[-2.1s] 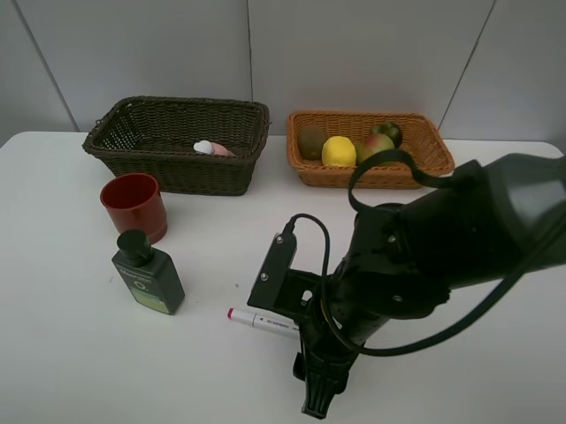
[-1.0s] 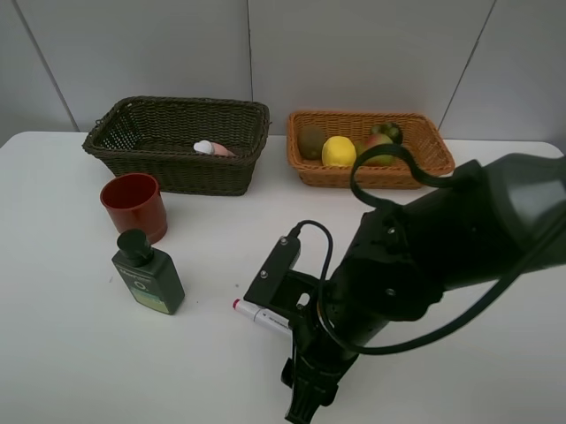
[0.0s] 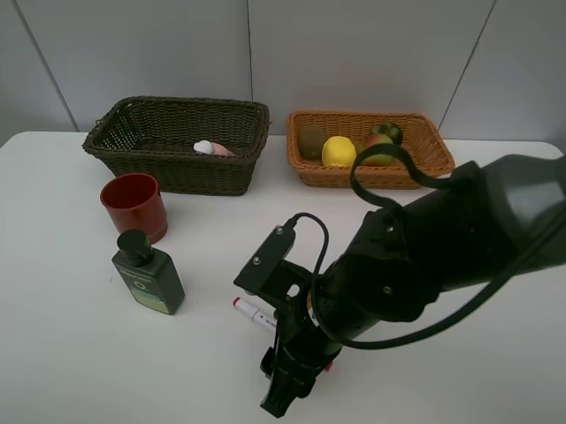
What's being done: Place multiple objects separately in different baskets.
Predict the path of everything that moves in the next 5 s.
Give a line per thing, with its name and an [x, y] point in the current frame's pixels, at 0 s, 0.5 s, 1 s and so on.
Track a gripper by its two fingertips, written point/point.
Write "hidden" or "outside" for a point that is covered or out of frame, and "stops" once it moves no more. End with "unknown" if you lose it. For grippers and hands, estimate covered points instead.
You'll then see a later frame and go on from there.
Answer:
right gripper: [268, 366]/[297, 318] [266, 367]/[296, 319] [264, 371]/[291, 325] [256, 365]/[285, 321] [253, 358]/[284, 316] [256, 353]/[288, 314] [255, 353]/[288, 314] [255, 352]/[288, 314] [255, 351]/[288, 313] [255, 351]/[288, 313] [240, 334]/[266, 297]

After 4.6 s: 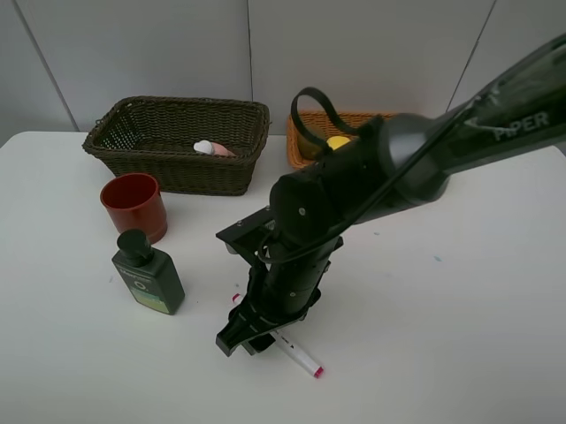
right gripper: [255, 351]/[288, 313] [234, 327]/[258, 291] [202, 277]/[186, 241] [180, 242]/[169, 205] [177, 237]/[165, 199] [177, 237]/[165, 199] [177, 237]/[165, 199] [177, 237]/[165, 199] [177, 237]/[165, 199] [198, 272]/[185, 234] [228, 320]/[229, 283]

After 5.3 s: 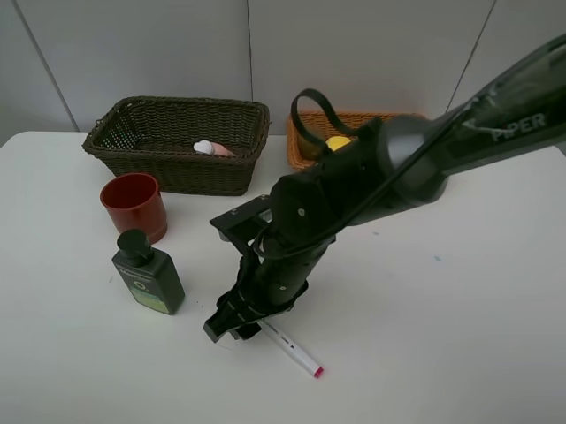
white marker with pink ends: [277, 335] [277, 335] [277, 335] [277, 335] [280, 333] [283, 330] [283, 330] [276, 296] [219, 185] [188, 88] [181, 66]
right gripper: [243, 337]/[264, 300] [261, 350]/[291, 313] [261, 350]/[291, 313] [266, 347]/[290, 317] [272, 342]/[288, 321] [279, 337]/[286, 325] [279, 337]/[286, 325] [272, 303]/[280, 290] [215, 191]/[223, 180] [188, 95]/[192, 84] [182, 73]/[184, 61]

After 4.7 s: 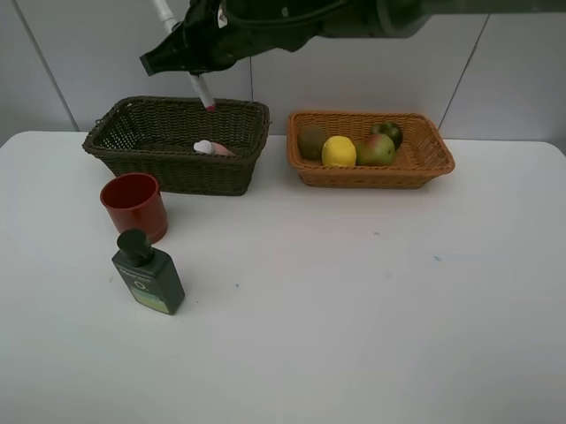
white marker with pink ends: [184, 50] [180, 79] [187, 113] [190, 110] [190, 111] [180, 152] [187, 148] stops
right gripper: [185, 57]/[187, 46] [180, 86]/[182, 74] [187, 119]/[188, 109] [189, 116]/[191, 105] [189, 117]/[191, 106] [179, 142]/[175, 117] [181, 126]/[172, 97] [206, 87]/[194, 54] [249, 41]/[239, 7] outside outside

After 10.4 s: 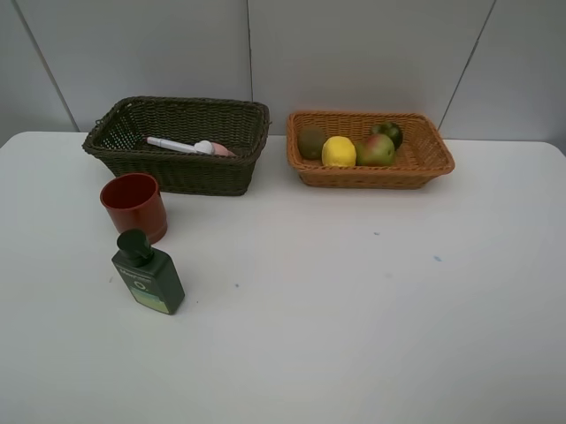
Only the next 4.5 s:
left gripper: outside [38, 142]/[32, 65] [34, 149]/[29, 72] [58, 184]/[74, 111] [80, 215]/[114, 147] [95, 237]/[137, 172] [111, 248]/[155, 187] [122, 256]/[165, 198] [124, 278]/[167, 222] [125, 299]/[168, 245]

